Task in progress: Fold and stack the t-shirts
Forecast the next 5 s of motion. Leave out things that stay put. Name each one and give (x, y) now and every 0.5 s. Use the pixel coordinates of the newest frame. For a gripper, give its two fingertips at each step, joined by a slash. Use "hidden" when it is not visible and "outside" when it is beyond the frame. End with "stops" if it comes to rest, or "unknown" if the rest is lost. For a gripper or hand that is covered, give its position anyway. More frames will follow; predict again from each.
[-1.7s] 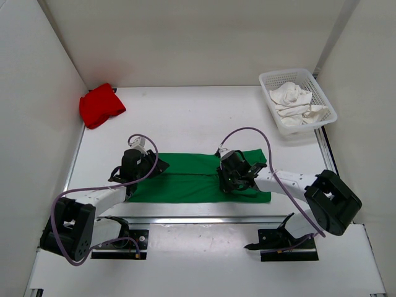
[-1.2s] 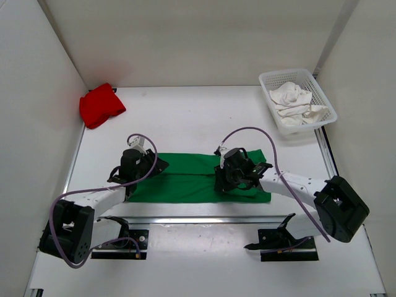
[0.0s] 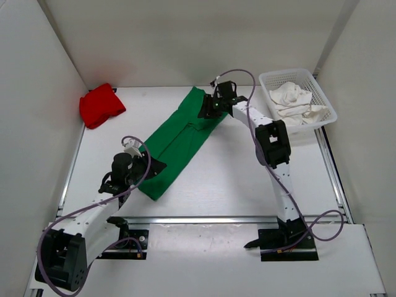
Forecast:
green t-shirt: (182, 140) (182, 140) (182, 140) (194, 145) (199, 146) (199, 146) (199, 146) (200, 157) (202, 141) (203, 135) (202, 134)
robot's left gripper: (163, 165)/(166, 164) (160, 173)/(163, 172) (158, 172)/(161, 171) (168, 180)/(172, 179) (163, 181)/(174, 179) (165, 193)/(173, 193) (169, 195)/(171, 195) (170, 201)/(170, 201) (175, 157)/(175, 157) (182, 133)/(182, 133) (173, 132)/(176, 131)
robot's right gripper: (198, 116)/(203, 117) (188, 157)/(195, 155) (176, 174)/(183, 173) (213, 167)/(218, 168) (226, 194)/(233, 195) (218, 201)/(223, 201) (215, 196)/(220, 196) (215, 211)/(216, 211) (224, 158)/(225, 159) (228, 138)/(229, 138) (227, 134)/(231, 136)

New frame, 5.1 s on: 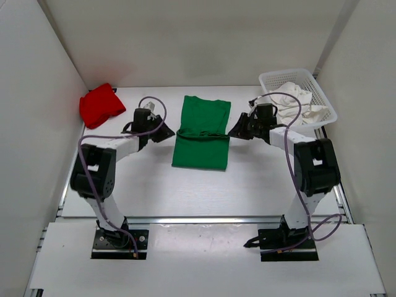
green t-shirt: (202, 134) (201, 140) (200, 148) (201, 155) (201, 155) (201, 155) (201, 155) (200, 157) (203, 160) (203, 150) (202, 141)
robot's left gripper: (172, 135)/(175, 134) (184, 162)/(185, 162) (173, 178)/(176, 178) (166, 188)/(169, 187) (169, 194)/(174, 193) (170, 189)/(181, 188) (172, 190)/(180, 189) (175, 193)/(175, 193) (171, 185)/(171, 185) (180, 128)/(180, 128) (171, 117)/(175, 114)
robot's right gripper: (228, 134)/(230, 135) (212, 156)/(213, 156) (217, 174)/(219, 174) (181, 167)/(182, 167) (178, 155)/(179, 154) (219, 178)/(227, 177) (224, 186)/(232, 187) (227, 190)/(228, 190) (226, 186)/(227, 186) (230, 129)/(231, 130) (227, 118)/(230, 119)

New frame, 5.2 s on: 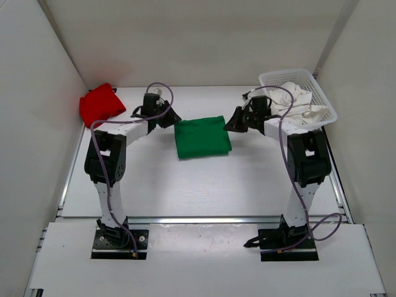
green t-shirt: (202, 137) (200, 143) (198, 149) (197, 150) (196, 150) (199, 135) (192, 120) (149, 110) (113, 102) (111, 104) (110, 105)
robot's left gripper: (178, 122)/(181, 120) (188, 160)/(191, 159) (178, 140)/(181, 138) (163, 149)/(170, 143) (160, 157)/(171, 151) (184, 153)/(184, 153) (178, 95)/(178, 95) (98, 137)/(103, 122) (145, 117)/(156, 108) (198, 184)/(212, 188) (192, 183)/(205, 186)
robot's right gripper: (223, 128)/(224, 129) (219, 154)/(220, 154) (209, 125)/(210, 125) (206, 129)/(207, 129) (203, 122)/(212, 124) (212, 138)/(221, 140) (224, 159)/(232, 161) (219, 163)/(227, 165) (230, 131)/(231, 131) (287, 109)/(298, 116) (287, 101)/(292, 103)

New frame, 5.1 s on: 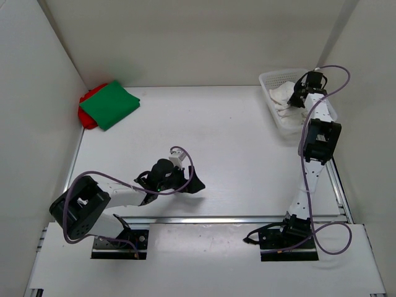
white t-shirt: (296, 105) (296, 104) (297, 105) (297, 105) (297, 105) (297, 105) (297, 105) (297, 105) (297, 105) (296, 101) (275, 86)
robot's left gripper: (191, 183)/(204, 186) (188, 179)/(201, 181) (176, 137)/(192, 136) (183, 132)/(200, 134) (195, 128)/(211, 134) (184, 126)/(199, 127) (193, 133)/(194, 133) (180, 148)/(183, 148) (186, 169)/(191, 169) (185, 168)/(190, 168) (175, 155)/(181, 154)
robot's right gripper: (288, 103)/(290, 104) (286, 89)/(300, 97) (229, 120)/(249, 119) (229, 130)/(248, 129) (221, 128)/(242, 125) (222, 128)/(242, 126) (228, 105)/(231, 105) (290, 83)/(298, 85) (284, 92)/(294, 96) (290, 89)/(291, 89) (285, 35)/(287, 35)

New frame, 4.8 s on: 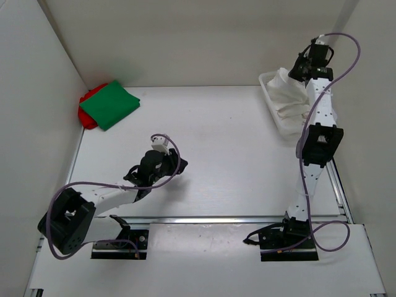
white t-shirt: (295, 98) (248, 69) (211, 140) (214, 178) (212, 175) (206, 168) (204, 164) stops
robot's left gripper: (181, 162)/(187, 162) (158, 145)/(164, 144) (140, 144)/(146, 142) (162, 159)/(168, 157) (182, 176)/(192, 176) (190, 164)/(190, 164) (179, 103)/(182, 102) (161, 137)/(165, 135) (161, 145)/(167, 144) (166, 143)/(172, 141) (168, 144)/(168, 144)
robot's right gripper: (289, 73)/(291, 74) (272, 14)/(274, 14) (248, 66)/(249, 65) (227, 107)/(240, 110) (235, 157)/(248, 158) (233, 162)/(237, 163) (212, 168)/(213, 168) (221, 171)/(225, 172) (225, 182)/(229, 183) stops

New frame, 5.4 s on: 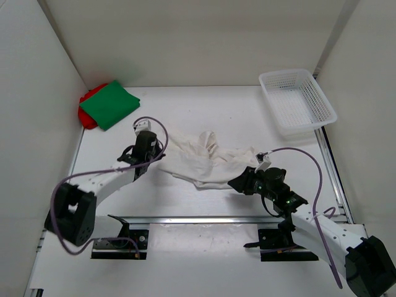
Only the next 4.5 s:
white t-shirt: (205, 161) (205, 161) (205, 161) (204, 161) (204, 161) (199, 163) (194, 165) stops
robot's left gripper: (161, 150)/(161, 150) (162, 146)/(173, 142) (162, 143)/(170, 141) (165, 145)/(167, 144) (164, 144)/(164, 144) (145, 171)/(145, 171) (143, 173)/(143, 173) (146, 160)/(146, 160) (147, 167)/(147, 167) (149, 165)/(149, 165)
robot's right gripper: (228, 182)/(232, 182) (225, 184)/(229, 184) (226, 183)/(230, 184) (225, 184)/(229, 184) (226, 183)/(229, 183) (229, 173)/(235, 174) (241, 144)/(254, 149) (234, 157)/(249, 160) (211, 158)/(228, 155) (216, 145)/(218, 145)

